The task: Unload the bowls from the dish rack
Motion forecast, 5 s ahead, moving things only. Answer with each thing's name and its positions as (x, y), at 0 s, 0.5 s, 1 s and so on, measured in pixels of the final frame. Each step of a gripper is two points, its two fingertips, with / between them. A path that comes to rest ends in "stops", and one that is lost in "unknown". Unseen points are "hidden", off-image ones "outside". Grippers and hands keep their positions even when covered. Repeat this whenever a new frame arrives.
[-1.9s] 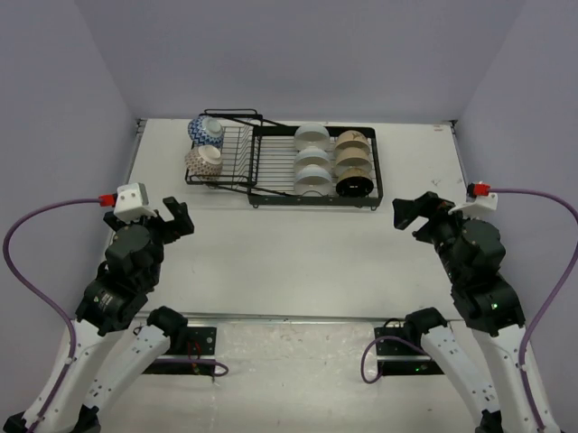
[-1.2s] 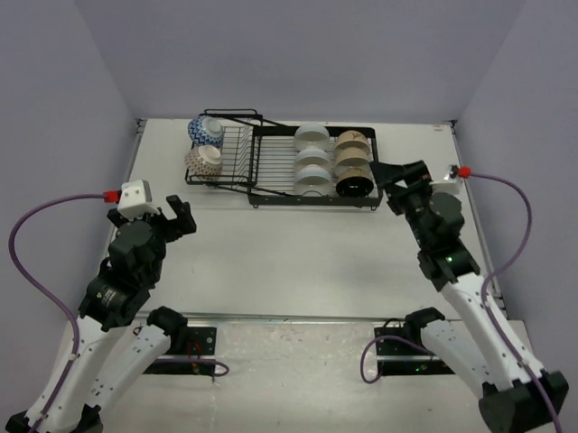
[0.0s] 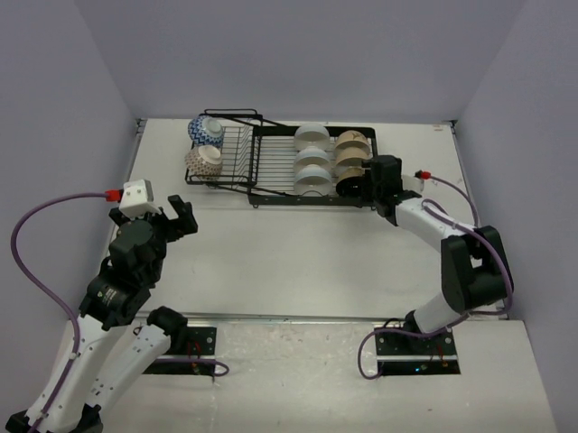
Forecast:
tan bowl with black interior: (354, 183) (354, 183) (353, 183) (355, 185) (356, 187) (354, 179) (355, 167) hidden (303, 255) stops
robot's right gripper: (364, 161)/(365, 183) (360, 164)/(360, 177) (356, 171)/(356, 173) (358, 174)/(357, 176) (356, 178)/(356, 180) (353, 168)/(353, 169) (358, 159)/(358, 160) (301, 183)/(303, 183) (293, 265)/(294, 264) (284, 271)/(295, 257) (341, 173)/(374, 179)

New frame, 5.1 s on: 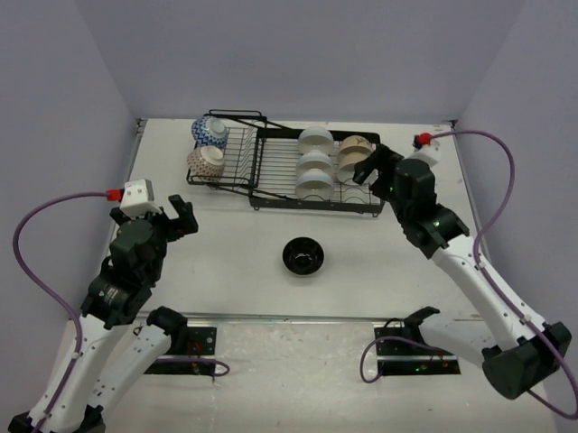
plain tan bowl: (356, 168) (356, 168) (356, 168) (356, 168) (355, 167) (356, 167) (354, 166) (353, 165) (353, 154) (347, 150) (313, 189)
robot's right gripper: (356, 166)/(385, 179) (366, 163)/(367, 191) (358, 157)/(357, 183) (354, 156)/(355, 162) (355, 158)/(355, 159) (355, 159)/(355, 159) (351, 159)/(351, 160) (349, 159)/(349, 160) (348, 154)/(348, 155) (343, 135)/(344, 135) (303, 209)/(304, 208)

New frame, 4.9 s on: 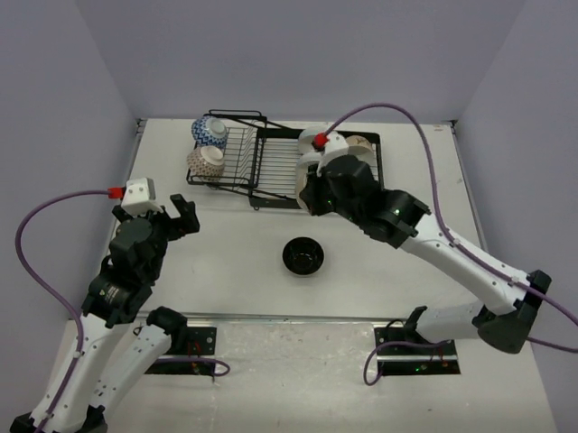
plain tan bowl: (313, 189) hidden hidden (303, 252) (303, 252) hidden hidden hidden hidden hidden (303, 252)
robot's right gripper: (303, 193)/(304, 193) (302, 249)/(303, 248) (290, 253)/(291, 252) (285, 260)/(286, 259) (286, 261)/(286, 261) (285, 259)/(286, 258) (284, 258)/(286, 257) (283, 254)/(286, 252) (283, 255)/(284, 255) (275, 246)/(293, 236) (334, 137)/(366, 151)

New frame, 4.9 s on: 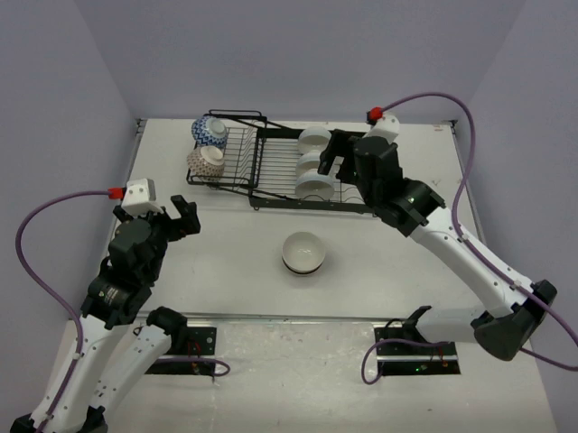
robot's right gripper: (323, 154)/(358, 161) (361, 135)/(371, 163) (353, 143)/(354, 168) (352, 136)/(352, 148) (353, 136)/(353, 137) (350, 138)/(350, 138) stops

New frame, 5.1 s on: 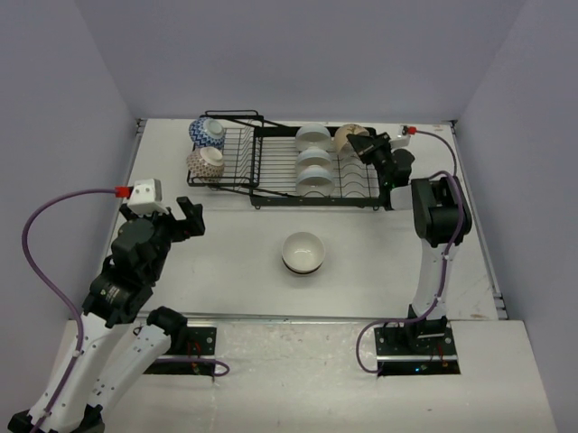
tan bowl with branch pattern: (351, 142) (359, 155) (353, 160) (355, 163) (354, 163) (353, 163) (356, 167) (362, 152) (319, 200) (302, 244) (300, 246)
robot's right gripper: (349, 135)/(349, 135) (354, 123)/(354, 123) (356, 115)/(365, 121) (351, 140)/(376, 145) (360, 163)/(382, 167) (362, 169)/(374, 174) (371, 176)/(373, 177) (383, 159)/(384, 160) (325, 205)/(326, 205) (319, 242)/(321, 242) (317, 242)/(318, 241)

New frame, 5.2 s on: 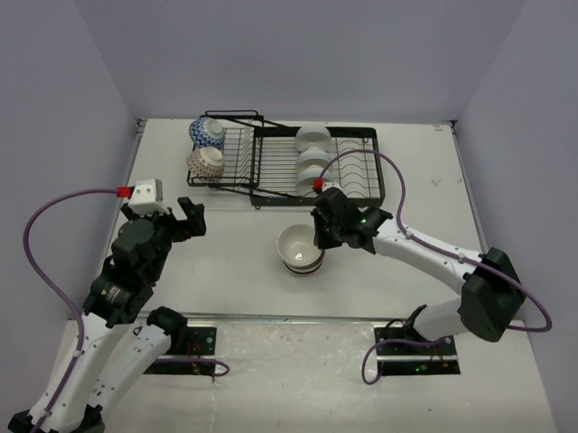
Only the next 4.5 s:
robot's right gripper: (316, 241)/(318, 241) (320, 243)/(321, 242) (321, 243)/(323, 243) (317, 243)/(321, 242) (316, 239)/(326, 237) (323, 235)/(325, 235) (324, 236)/(325, 235) (332, 223)/(342, 223) (321, 190)/(345, 177) (316, 173)/(329, 157)

